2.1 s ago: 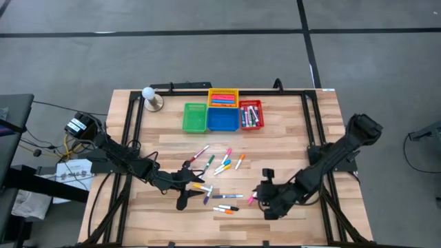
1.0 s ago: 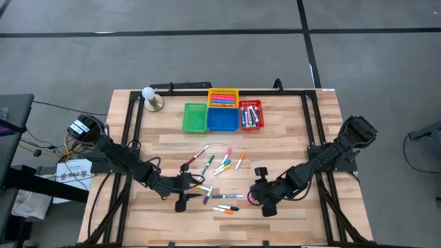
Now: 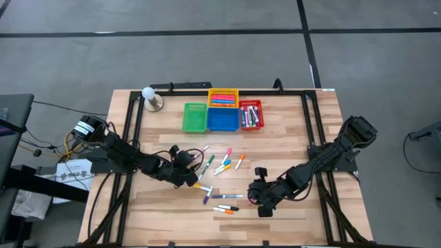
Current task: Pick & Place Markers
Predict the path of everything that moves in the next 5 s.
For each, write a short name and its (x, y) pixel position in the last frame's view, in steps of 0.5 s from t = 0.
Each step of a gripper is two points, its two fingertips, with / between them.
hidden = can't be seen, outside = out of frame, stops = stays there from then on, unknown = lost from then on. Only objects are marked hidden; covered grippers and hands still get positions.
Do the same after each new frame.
robot's left gripper: (195, 156)/(200, 163) (195, 157)/(200, 164) (197, 153)/(201, 161) (194, 134)/(198, 142) (191, 120)/(193, 129) (186, 103)/(188, 112) (188, 109)/(189, 117) (194, 131)/(193, 140) (196, 148)/(199, 156) stops
robot's right gripper: (248, 197)/(248, 191) (246, 189)/(246, 184) (244, 160)/(245, 154) (255, 121)/(257, 116) (252, 117)/(253, 112) (247, 106)/(249, 102) (246, 124)/(247, 120) (243, 146)/(243, 141) (244, 152)/(245, 147) (245, 160)/(246, 155) (245, 162)/(246, 157)

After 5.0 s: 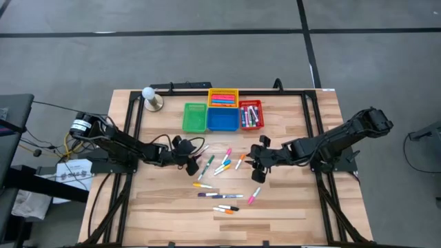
red-capped marker: (198, 154) (198, 154) (198, 154) (198, 154) (199, 154) (207, 143) (222, 154) (226, 160) stops
robot's left gripper: (197, 148)/(201, 155) (193, 148)/(197, 155) (195, 151)/(199, 157) (195, 152)/(199, 158) (198, 153)/(198, 154) (206, 146)/(206, 147) (220, 113)/(220, 114) (225, 127)/(225, 128) (209, 159)/(209, 159) (208, 159)/(210, 163) (217, 153)/(219, 159)

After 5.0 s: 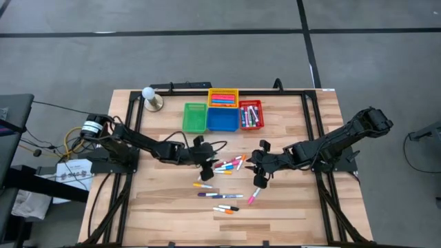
red-capped marker: (227, 162) (227, 162) (227, 162) (227, 162) (228, 162) (230, 163) (229, 162) (232, 151) (227, 123) (221, 116) (222, 120)
robot's left gripper: (217, 153)/(219, 159) (222, 158)/(223, 162) (222, 160)/(222, 164) (221, 160)/(221, 165) (220, 162)/(221, 166) (221, 163)/(221, 166) (222, 161)/(222, 163) (224, 151)/(225, 153) (219, 120)/(219, 122) (217, 115)/(218, 117) (218, 115)/(219, 118)

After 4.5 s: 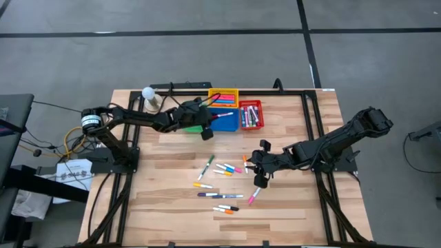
robot's left gripper: (217, 115)/(218, 117) (218, 115)/(219, 118) (219, 122)/(220, 126) (208, 154)/(210, 157) (207, 162)/(209, 167) (204, 160)/(208, 166) (204, 163)/(208, 168) (205, 163)/(208, 169) (205, 162)/(209, 167) (205, 161)/(207, 165) (206, 162)/(207, 164)

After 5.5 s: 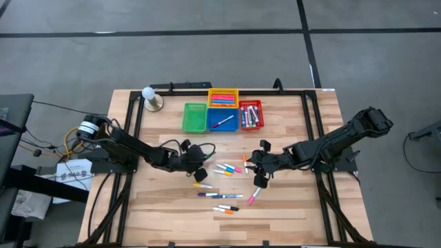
green-capped marker: (204, 163) (204, 149) (209, 132) (217, 123) (222, 119) (223, 122) stops
robot's left gripper: (207, 155)/(208, 157) (205, 146)/(206, 148) (215, 128)/(216, 130) (229, 119)/(230, 121) (227, 113)/(228, 115) (226, 112)/(228, 116) (225, 115)/(227, 118) (223, 128)/(224, 132) (207, 159)/(207, 163) (199, 167)/(199, 171) (196, 170)/(195, 175)
robot's right gripper: (246, 167)/(247, 162) (246, 167)/(247, 162) (246, 167)/(247, 162) (245, 165)/(246, 160) (246, 165)/(247, 160) (246, 165)/(247, 160) (246, 165)/(247, 160) (246, 165)/(247, 161) (242, 175)/(242, 170) (224, 184)/(224, 179) (223, 191)/(223, 185)

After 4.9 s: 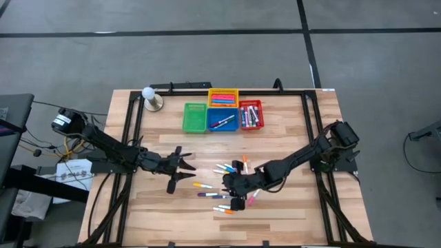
robot's right gripper: (222, 190)/(223, 185) (224, 192)/(224, 187) (224, 192)/(224, 187) (225, 194)/(225, 189) (227, 199)/(227, 194) (231, 199)/(231, 194) (233, 198)/(234, 193) (235, 198)/(235, 193) (235, 197)/(235, 196) (234, 198)/(234, 197) (231, 196)/(231, 195)

